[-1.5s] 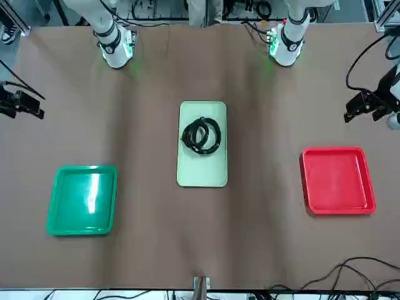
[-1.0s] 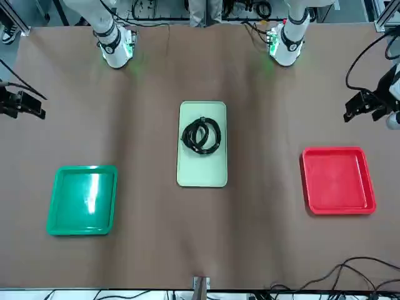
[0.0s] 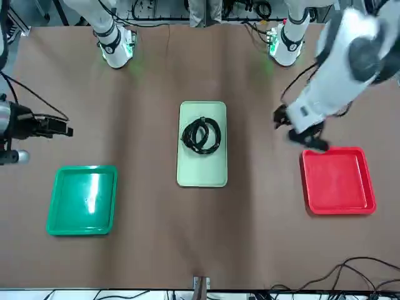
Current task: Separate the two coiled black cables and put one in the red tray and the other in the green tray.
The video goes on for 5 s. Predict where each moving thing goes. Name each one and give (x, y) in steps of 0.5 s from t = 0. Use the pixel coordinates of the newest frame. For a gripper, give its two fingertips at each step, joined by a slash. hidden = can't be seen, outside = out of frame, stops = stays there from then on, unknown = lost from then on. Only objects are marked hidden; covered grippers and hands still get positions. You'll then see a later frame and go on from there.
small black cable coil: (196, 135) (196, 135) (196, 135) (196, 135) (196, 135) (195, 141) (196, 144) (196, 139) (191, 128) (182, 121) (176, 120)
large black cable coil: (204, 136) (204, 136) (204, 136) (204, 136) (204, 136) (204, 139) (205, 143) (204, 137) (200, 126) (191, 119) (186, 118)
left gripper: (72, 129)/(72, 136) (90, 123)/(87, 132) (107, 117)/(102, 128) (112, 113)/(107, 123) (116, 109)/(113, 119) (127, 109)/(124, 119) (128, 109)/(126, 119) (131, 114)/(129, 126) (140, 122)/(142, 136) (152, 124)/(156, 137) (156, 124)/(159, 135)
right gripper: (275, 119)/(276, 128) (240, 131)/(242, 139) (206, 143)/(208, 151) (203, 143)/(206, 150) (201, 144)/(204, 150) (202, 146)/(204, 151) (203, 148)/(206, 152) (204, 141)/(206, 146) (205, 128)/(206, 133) (203, 122)/(204, 127) (199, 122)/(199, 128)

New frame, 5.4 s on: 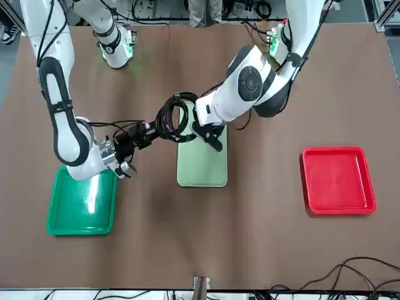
small black cable coil: (172, 120) (171, 120) (171, 121) (164, 123) (152, 128) (140, 132) (108, 159) (88, 176) (81, 184) (82, 188) (83, 189)
large black cable coil: (182, 117) (182, 117) (182, 117) (185, 118) (189, 119) (194, 121) (245, 148) (294, 165) (328, 172) (340, 175) (336, 180)
left gripper: (159, 124)/(162, 133) (159, 124)/(161, 131) (159, 125)/(160, 130) (151, 128)/(152, 133) (139, 132)/(140, 137) (127, 136)/(127, 141) (94, 159)/(94, 164) (74, 172)/(74, 177) (67, 178)/(67, 183) (69, 180)/(68, 185) (51, 176)/(51, 185)
right gripper: (195, 122)/(196, 128) (195, 122)/(195, 128) (194, 122)/(195, 128) (197, 123)/(198, 129) (202, 125)/(203, 130) (208, 126)/(208, 132) (260, 143)/(261, 148) (311, 152)/(311, 157) (344, 158)/(345, 162) (353, 161)/(355, 166) (354, 161)/(356, 170)

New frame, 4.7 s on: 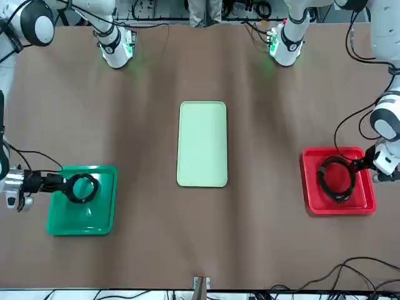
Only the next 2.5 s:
left gripper: (69, 179)/(68, 189) (40, 175)/(39, 182) (19, 170)/(18, 175) (34, 159)/(32, 166) (49, 137)/(46, 144) (47, 122)/(44, 130)
right gripper: (351, 161)/(354, 170) (356, 160)/(357, 169) (357, 153)/(357, 163) (345, 124)/(345, 135) (352, 107)/(352, 117) (353, 108)/(353, 118)

